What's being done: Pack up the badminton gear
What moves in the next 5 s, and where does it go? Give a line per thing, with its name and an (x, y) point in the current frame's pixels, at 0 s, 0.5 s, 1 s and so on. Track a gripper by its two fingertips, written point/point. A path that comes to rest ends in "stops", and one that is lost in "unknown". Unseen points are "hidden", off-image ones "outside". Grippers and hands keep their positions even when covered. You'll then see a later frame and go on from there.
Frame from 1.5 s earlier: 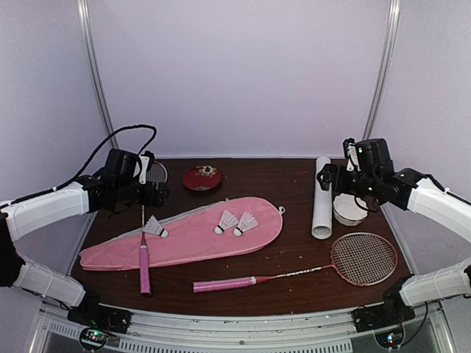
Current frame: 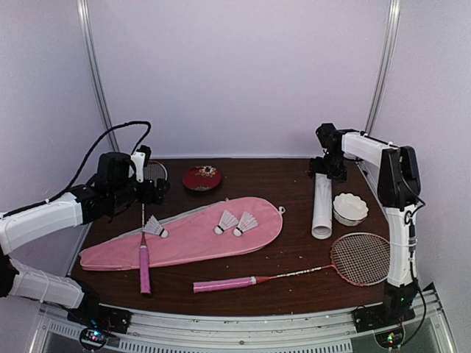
white shuttlecock tube: (322, 196) (315, 196) (308, 196) (309, 213) (307, 216) (308, 197) (305, 187) (293, 201) (283, 212) (279, 217) (277, 221)
clear round tube lid: hidden hidden hidden hidden hidden hidden hidden hidden (239, 178) (232, 190) (230, 196)
robot's left gripper: (143, 180)/(169, 186) (143, 181)/(170, 187) (143, 181)/(169, 187) (144, 180)/(170, 186) (145, 181)/(171, 186) (145, 180)/(171, 185) (153, 167)/(176, 173) (192, 163)/(203, 190) (240, 193)/(242, 235) (243, 173)/(251, 219) (248, 181)/(254, 213)
robot's right gripper: (314, 177)/(337, 181) (314, 175)/(329, 178) (302, 186)/(320, 188) (301, 203)/(318, 203) (295, 210)/(317, 211) (299, 201)/(314, 203) (294, 145)/(309, 143) (286, 215)/(296, 195) (275, 231)/(281, 205) (271, 237)/(277, 212) (271, 244)/(280, 208)

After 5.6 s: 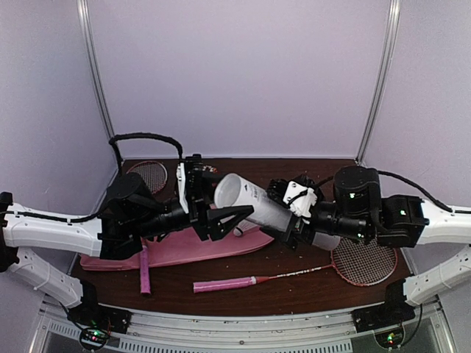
white shuttlecock tube: (278, 213) (283, 221) (312, 221) (312, 234) (313, 236) (313, 236) (313, 236) (317, 236) (317, 238) stops
clear round tube lid: (227, 191) (230, 197) (259, 199) (252, 221) (252, 223) (252, 224) (252, 223) (229, 213) (197, 196) hidden (176, 194)
robot's left gripper: (242, 179)/(252, 207) (245, 185)/(253, 212) (221, 190)/(230, 226) (240, 220)/(241, 240) (252, 231)/(251, 241) (252, 237)/(252, 242) (253, 239)/(253, 240) (232, 229)/(232, 230) (187, 202)/(187, 203) (182, 192)/(183, 192) (183, 193)/(184, 194)
robot's right gripper: (261, 230)/(277, 190) (258, 229)/(265, 205) (287, 228)/(294, 204) (287, 245)/(291, 222) (287, 248)/(290, 224) (287, 248)/(290, 225) (288, 248)/(291, 225) (292, 245)/(297, 222) (291, 247)/(296, 225) stops

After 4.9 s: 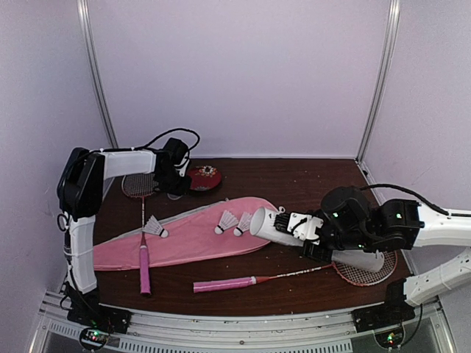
white shuttlecock: (155, 227) (155, 227) (155, 228) (155, 230) (153, 231) (196, 190) (242, 209) (255, 214) hidden (260, 214) (262, 215)
robot's left gripper: (183, 193)/(183, 193) (173, 196)/(185, 199) (148, 219)/(163, 221) (145, 217)/(160, 219) (153, 230)/(156, 230) (195, 191)/(195, 191) (242, 218)/(242, 219) (254, 215)/(256, 240) (274, 222)/(275, 246) (230, 178)/(234, 211) (218, 182)/(229, 197)

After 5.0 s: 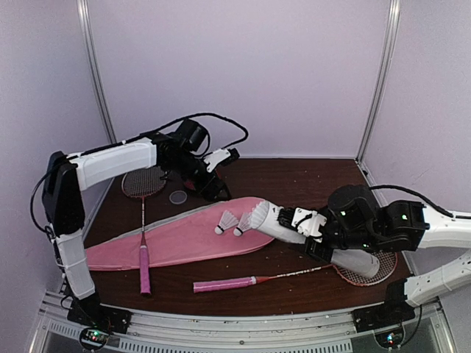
white shuttlecock tube: (316, 239) (316, 239) (316, 239) (315, 239) (311, 233) (306, 224) (307, 222) (309, 224) (312, 232) stops
white shuttlecock: (262, 215) (261, 215) (261, 216) (261, 214) (262, 203) (268, 185) hidden hidden hidden hidden hidden
white shuttlecock: (226, 222) (226, 223) (214, 235) (199, 217) (206, 161) (253, 170) (266, 177) (266, 183) hidden hidden hidden
robot's left gripper: (220, 184)/(230, 199) (231, 205)/(235, 219) (215, 229)/(216, 232) (202, 217)/(203, 217) (200, 146)/(200, 147) (247, 165)/(248, 166) (254, 176)/(259, 190) (245, 181)/(248, 208) (268, 217)/(268, 229) (284, 222)/(280, 244) (236, 168)/(235, 199)
robot's right gripper: (289, 246)/(296, 224) (289, 246)/(296, 224) (289, 246)/(296, 225) (289, 246)/(296, 225) (284, 235)/(294, 214) (282, 223)/(293, 203) (284, 221)/(295, 201) (286, 227)/(296, 206) (287, 237)/(296, 216) stops

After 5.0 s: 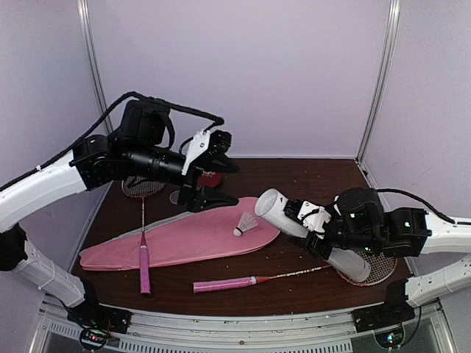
white shuttlecock tube: (313, 235) (318, 232) (319, 234) (317, 236) (314, 236) (310, 231) (303, 225) (299, 220) (301, 219) (303, 224) (307, 232)
white shuttlecock: (245, 224) (245, 224) (243, 228) (228, 227) (207, 204) (213, 177) (248, 170) (259, 165) (266, 173) (261, 183) hidden
robot's left gripper: (239, 171)/(238, 203) (246, 194)/(248, 211) (251, 210)/(251, 225) (236, 232)/(237, 236) (217, 208)/(217, 208) (215, 136)/(215, 136) (257, 152)/(257, 152) (263, 152)/(263, 153) (262, 157)/(268, 182) (250, 181)/(247, 210) (263, 216)/(259, 234)
robot's right gripper: (288, 238)/(297, 218) (294, 234)/(304, 214) (295, 236)/(304, 215) (291, 239)/(300, 219) (291, 239)/(300, 218) (284, 232)/(294, 212) (279, 221)/(291, 202) (275, 217)/(288, 198) (276, 216)/(288, 196) (279, 225)/(289, 205) (282, 235)/(290, 214)

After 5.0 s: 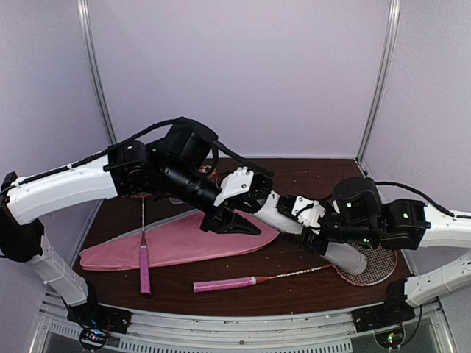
clear round tube lid: (178, 197) (178, 197) hidden (178, 197) (178, 197) (178, 198) (175, 200) (191, 200) (227, 196) (245, 200) (248, 203)
robot's left gripper: (263, 216)/(259, 234) (277, 222)/(271, 243) (221, 167)/(224, 190) (174, 171)/(185, 176) (179, 186)/(186, 189) (181, 199)/(187, 202) (184, 202)/(185, 202) (182, 179)/(182, 179) (228, 199)/(228, 200) (246, 215)/(246, 216) (250, 217)/(250, 218)

